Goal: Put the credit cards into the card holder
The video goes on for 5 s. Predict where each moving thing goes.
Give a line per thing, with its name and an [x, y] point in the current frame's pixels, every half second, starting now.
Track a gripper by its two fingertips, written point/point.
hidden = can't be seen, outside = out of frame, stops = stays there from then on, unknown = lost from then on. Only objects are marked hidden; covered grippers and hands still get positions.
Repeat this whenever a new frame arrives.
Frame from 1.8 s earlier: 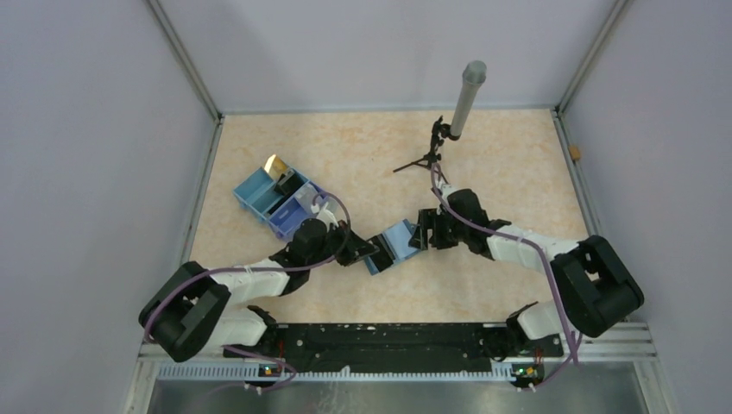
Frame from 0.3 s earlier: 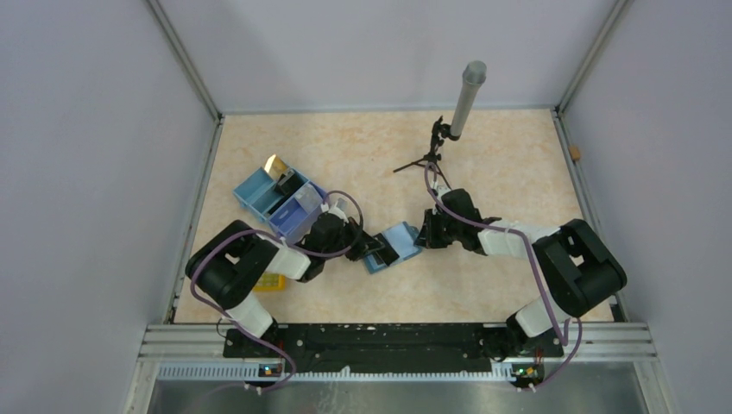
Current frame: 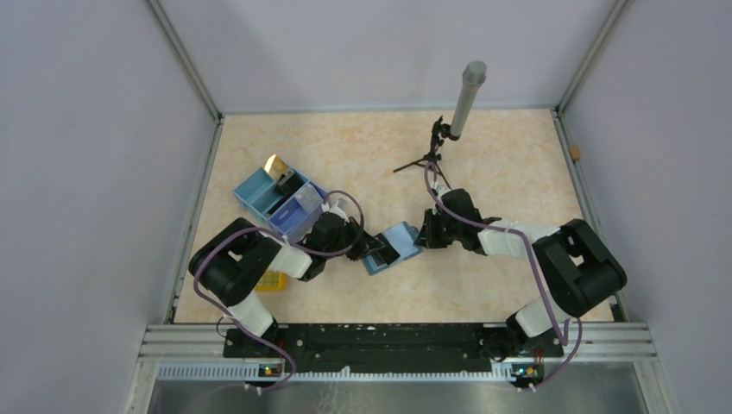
robot's left gripper: [384, 243]/[384, 243] [386, 243]/[386, 243] [388, 243]/[388, 243] [390, 244]/[390, 244] [391, 242]/[391, 242] [392, 242]/[392, 242] [385, 239]/[393, 231] [371, 238]/[385, 229] [370, 249]/[384, 242] [376, 251]/[388, 246] [386, 246]/[397, 241]

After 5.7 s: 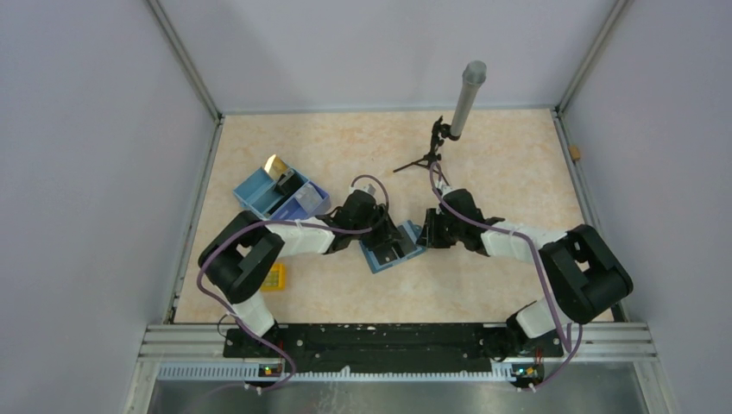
robot's left gripper: [393, 243]/[403, 238] [397, 241]/[408, 236] [399, 235]/[412, 230] [376, 237]/[392, 232] [365, 253]/[381, 248] [367, 252]/[381, 247] [367, 251]/[381, 247] [367, 251]/[381, 246] [348, 237]/[366, 230] [328, 231]/[346, 223] [290, 199]/[316, 192]
robot's right gripper: [418, 242]/[423, 242] [415, 243]/[423, 243] [416, 238]/[430, 238] [420, 239]/[430, 239] [419, 246]/[426, 246] [417, 244]/[422, 244] [414, 239]/[417, 239] [402, 241]/[406, 240] [389, 246]/[395, 244] [408, 235]/[416, 234] [417, 225]/[438, 223]

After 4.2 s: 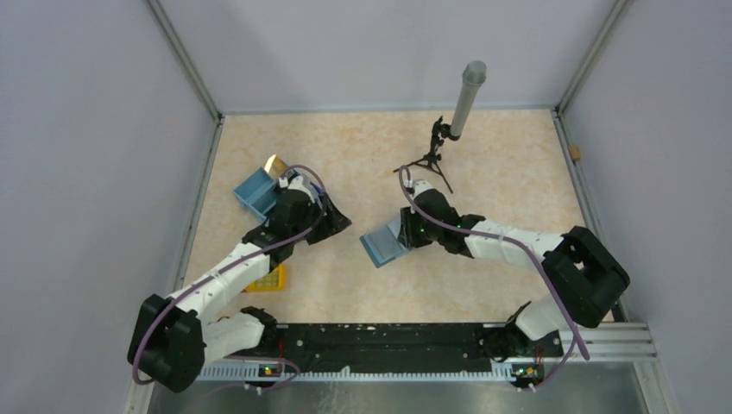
robot's left gripper: [332, 229]/[349, 221] [312, 226]/[335, 216] [269, 181]/[292, 178] [266, 187]/[275, 185] [271, 193]/[278, 191] [275, 194]/[279, 192] [275, 193]/[277, 192] [274, 198]/[277, 197] [275, 196]/[275, 196] [271, 193]/[271, 193] [268, 193]/[268, 193]
robot's right gripper: [399, 239]/[406, 237] [415, 235]/[433, 233] [420, 222]/[442, 218] [427, 228]/[448, 224] stops

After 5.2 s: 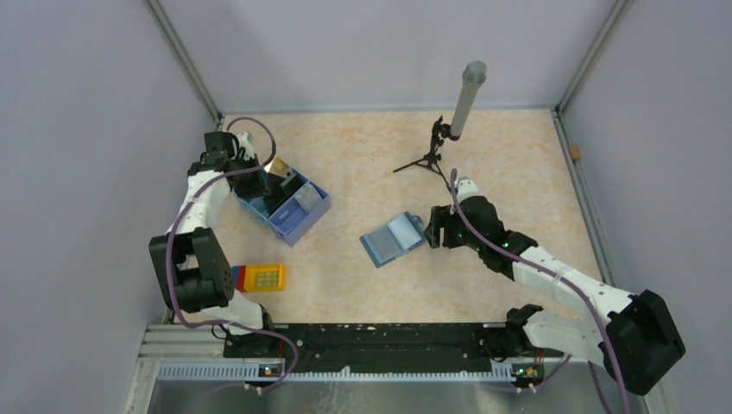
black credit card: [276, 189] [274, 191] [270, 194] [275, 192] [306, 197] [346, 213] [373, 228] [383, 227] [398, 224] stops
robot's left gripper: [268, 193]/[268, 193] [269, 192]/[269, 192] [259, 187]/[259, 187] [265, 187]/[265, 187] [289, 188]/[289, 188] [345, 205]/[345, 205] [365, 218]/[365, 218] [361, 219]/[371, 218] [363, 246]/[378, 241] stops
robot's right gripper: [425, 232]/[445, 228] [424, 233]/[444, 229] [423, 235]/[442, 231] [418, 234]/[437, 230] [401, 228]/[418, 222] [388, 230]/[400, 222] [381, 230]/[389, 223] [390, 222]/[390, 222] [406, 227]/[406, 227] stops

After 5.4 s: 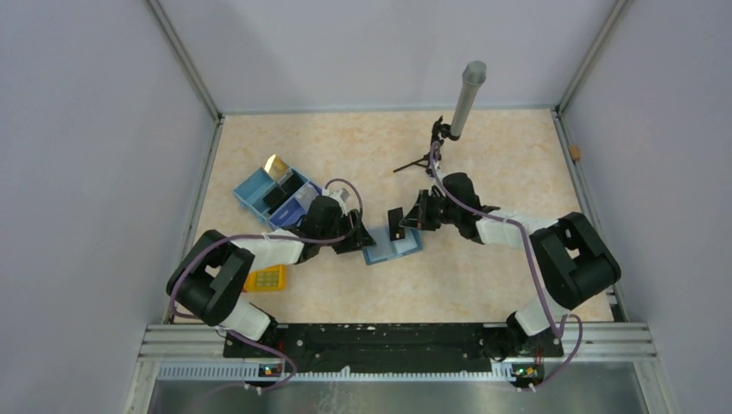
black credit card: [396, 224] [397, 227] [400, 226] [398, 229] [399, 231] [399, 231] [397, 236] [398, 240] [401, 245] [402, 249] [403, 253]
robot's right gripper: [401, 224]/[401, 224] [401, 228]/[401, 228] [405, 226]/[405, 226] [403, 228]/[403, 228] [404, 231]/[404, 231] [405, 231]/[405, 231] [402, 236]/[402, 236] [402, 241]/[402, 241] [408, 245]/[408, 246] [408, 252]/[409, 252] [409, 257]/[409, 257]

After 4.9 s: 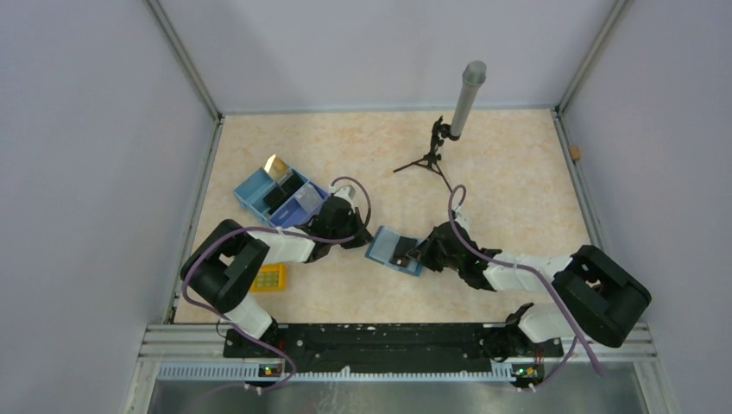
black credit card: [403, 252] [405, 257] [404, 256] [401, 255] [399, 255] [397, 254] [389, 248] [385, 246] [384, 245] [373, 246] [373, 248]
robot's left gripper: [371, 238]/[371, 238] [371, 238]/[371, 238] [371, 238]/[371, 238] [371, 239]/[371, 239] [369, 240]/[369, 240] [367, 242]/[367, 242] [365, 243]/[365, 243] [363, 245]/[363, 245] [363, 245]/[363, 245] [358, 248]/[358, 248] [351, 254]/[351, 254]
robot's right gripper: [409, 255]/[409, 255] [412, 261]/[412, 261] [410, 260]/[410, 260] [408, 257]/[408, 257] [405, 256]/[406, 256] [403, 258]/[403, 258] [393, 250]/[393, 250] [394, 245]/[403, 248] [383, 243]/[394, 244] [373, 240]/[381, 240] [369, 243]/[388, 241]

